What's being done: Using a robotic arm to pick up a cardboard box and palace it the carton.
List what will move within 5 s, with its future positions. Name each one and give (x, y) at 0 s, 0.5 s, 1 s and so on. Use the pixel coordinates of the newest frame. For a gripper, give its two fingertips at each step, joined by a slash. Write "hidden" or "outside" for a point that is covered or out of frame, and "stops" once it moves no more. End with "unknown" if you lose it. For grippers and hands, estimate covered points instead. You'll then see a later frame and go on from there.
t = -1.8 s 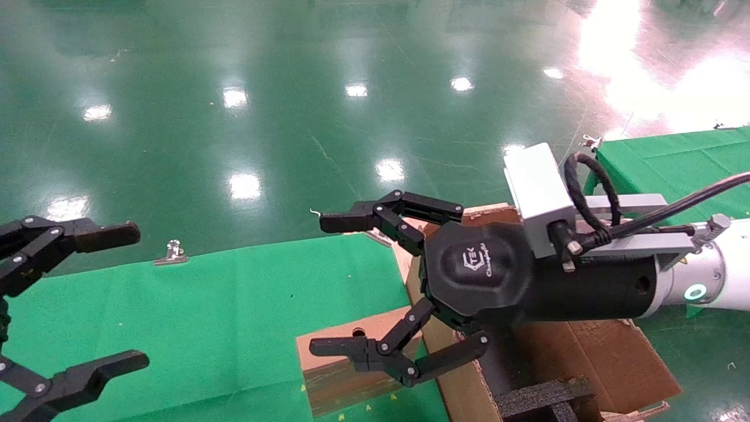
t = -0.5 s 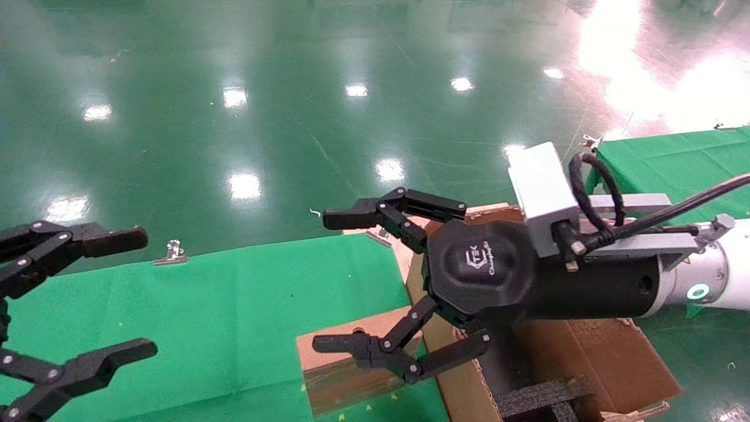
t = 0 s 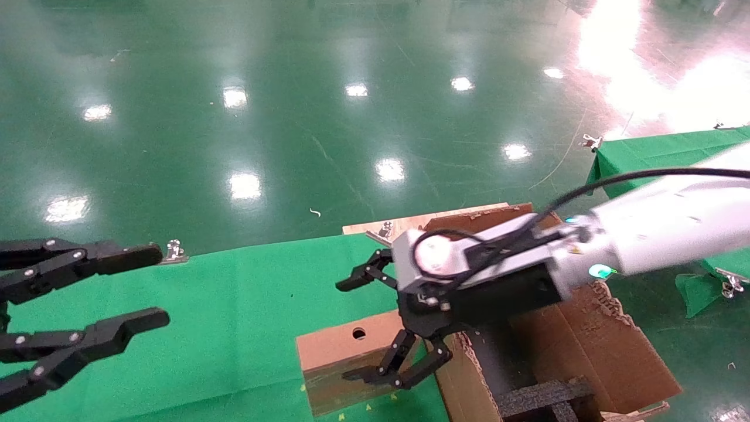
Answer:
small brown cardboard box: (357, 362) (357, 362) (357, 362) (357, 362) (357, 364) (356, 326) (365, 216) (450, 177) (545, 232) (584, 269) (591, 278)
robot's left gripper: (101, 328)/(94, 260) (108, 302)/(105, 280) (108, 294)/(107, 287) (108, 301)/(105, 280) (102, 326)/(95, 261) (88, 351)/(79, 248) (82, 358)/(73, 244) stops
robot's right gripper: (348, 362)/(342, 292) (369, 364)/(353, 309) (384, 363)/(362, 313) (383, 363)/(361, 315) (378, 359)/(362, 323) (372, 326)/(365, 309) (379, 209)/(376, 193) (458, 162)/(456, 146) (569, 211)/(569, 196) (602, 261)/(601, 247) (592, 261)/(596, 250)

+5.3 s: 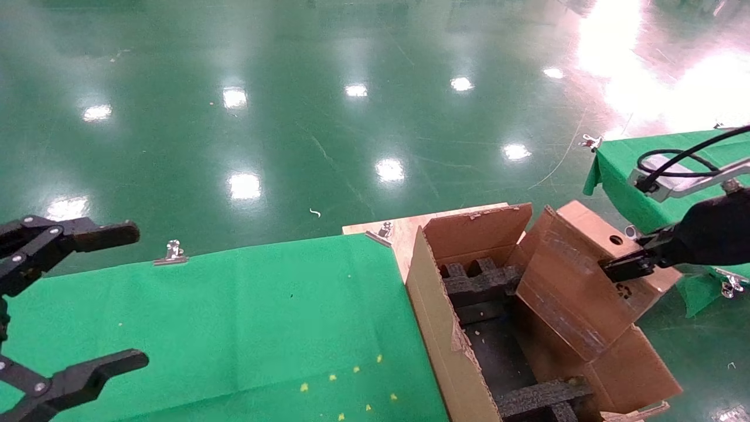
small brown cardboard box: (595, 280) (593, 284) (590, 288) (583, 293) (571, 303) (560, 316) (552, 327) (549, 330) (546, 330) (538, 337) (533, 345)
robot's right gripper: (596, 260)/(604, 253) (591, 263)/(601, 259) (594, 268)/(605, 265) (590, 274)/(600, 272) (574, 286)/(584, 284) (560, 301)/(569, 299) (549, 317)/(557, 315) (545, 326)/(552, 323) (544, 323)/(555, 320) (539, 304)/(562, 298) (492, 230)/(525, 220)

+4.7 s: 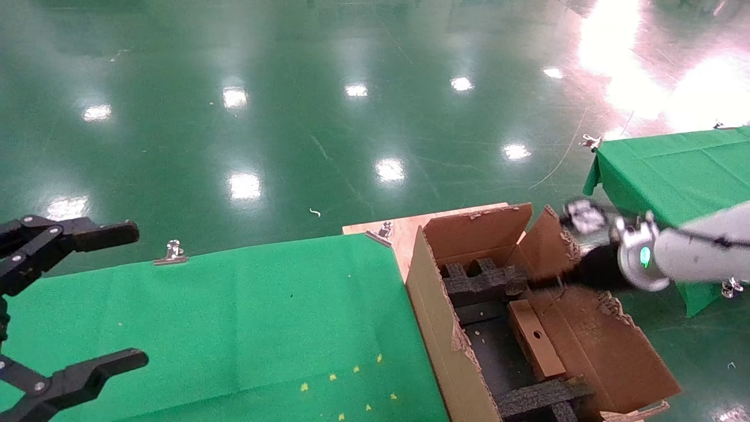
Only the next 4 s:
robot's right gripper: (528, 277)/(556, 269) (464, 215)/(498, 206) (436, 208)/(469, 203) (398, 230)/(427, 213) (354, 259)/(377, 224) (328, 288)/(341, 229) (325, 317)/(330, 228) (330, 327)/(333, 227) (329, 326)/(332, 228)

